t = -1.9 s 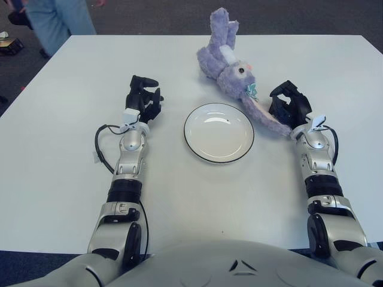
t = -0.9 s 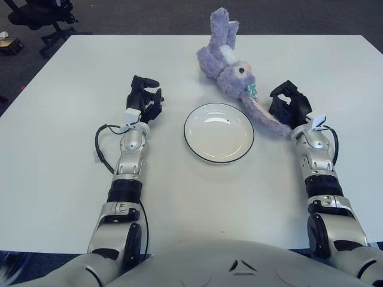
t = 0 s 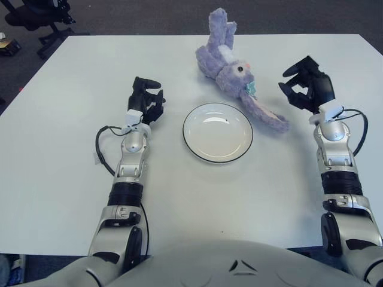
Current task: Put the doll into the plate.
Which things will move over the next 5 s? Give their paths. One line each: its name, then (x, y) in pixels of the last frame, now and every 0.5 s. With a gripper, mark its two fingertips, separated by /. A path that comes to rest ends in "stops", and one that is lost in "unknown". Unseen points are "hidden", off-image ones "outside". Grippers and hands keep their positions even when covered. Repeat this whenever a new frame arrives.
right gripper: (279, 84)/(283, 75) (282, 69)/(289, 60) (276, 59)/(284, 37) (266, 58)/(272, 29) (254, 64)/(256, 31) (244, 70)/(246, 37) (235, 75)/(236, 43) (227, 80)/(227, 48) (226, 84)/(224, 51) (228, 88)/(225, 54) (229, 91)/(225, 57)

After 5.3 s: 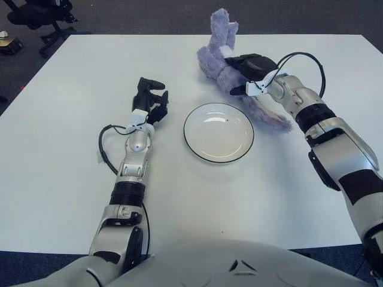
purple plush bunny: (232, 71) (234, 71) (236, 72) (239, 71) (241, 71) (241, 71) (241, 71) (243, 72) (246, 71) stops
right gripper: (230, 93)/(225, 59) (232, 92)/(228, 60) (233, 91)/(231, 62) (235, 90)/(235, 64) (238, 90)/(240, 66) (240, 91)/(241, 68) (243, 92)/(242, 68) (245, 93)/(244, 69) (249, 93)/(249, 70) (252, 89)/(254, 70) (249, 80)/(254, 66)

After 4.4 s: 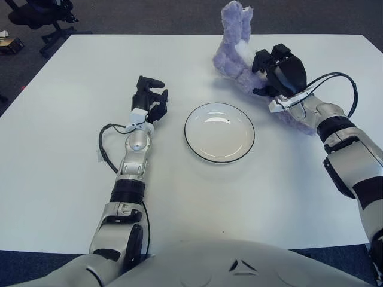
right gripper: (253, 91)/(254, 71) (250, 81)/(254, 67) (247, 72)/(254, 62) (246, 65)/(255, 59) (248, 69)/(257, 59) (250, 73)/(259, 59) (250, 76)/(257, 56) (246, 77)/(249, 47) (241, 82)/(243, 49) (237, 87)/(239, 54) (236, 91)/(237, 60)

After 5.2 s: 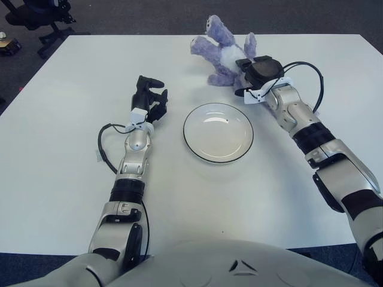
purple plush bunny: (245, 72) (245, 71) (245, 69) (245, 69) (246, 68) (248, 68) (249, 67) (251, 66) (249, 70) stops
right gripper: (235, 93)/(236, 62) (235, 92)/(237, 62) (235, 91)/(238, 61) (236, 91)/(239, 61) (237, 91)/(240, 61) (239, 92)/(242, 61) (241, 92)/(245, 61) (243, 92)/(247, 61) (241, 90)/(245, 65) (243, 91)/(245, 70) (246, 90)/(248, 70)

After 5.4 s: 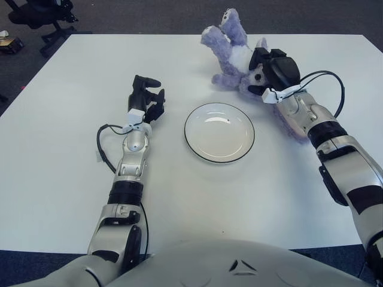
right gripper: (248, 88)/(250, 69) (251, 80)/(254, 63) (253, 79)/(258, 62) (254, 77)/(261, 56) (258, 79)/(263, 53) (260, 79)/(265, 53) (261, 79)/(267, 54) (258, 84)/(264, 61) (255, 85)/(263, 62) (251, 85)/(258, 63) (249, 87)/(258, 64)

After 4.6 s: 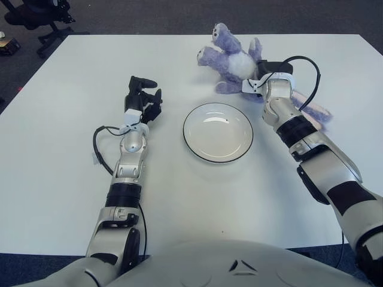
purple plush bunny: (255, 76) (255, 76) (255, 75) (255, 75) (254, 75) (254, 75) (253, 75) (254, 67) (255, 59) (254, 50) (250, 51)
right gripper: (251, 86)/(258, 63) (249, 87)/(258, 64) (247, 88)/(257, 65) (247, 88)/(258, 64) (246, 87)/(259, 62) (244, 85)/(257, 60) (242, 85)/(256, 60) (246, 79)/(258, 51) (249, 72)/(259, 42) (250, 65)/(259, 34) (249, 68)/(257, 36)

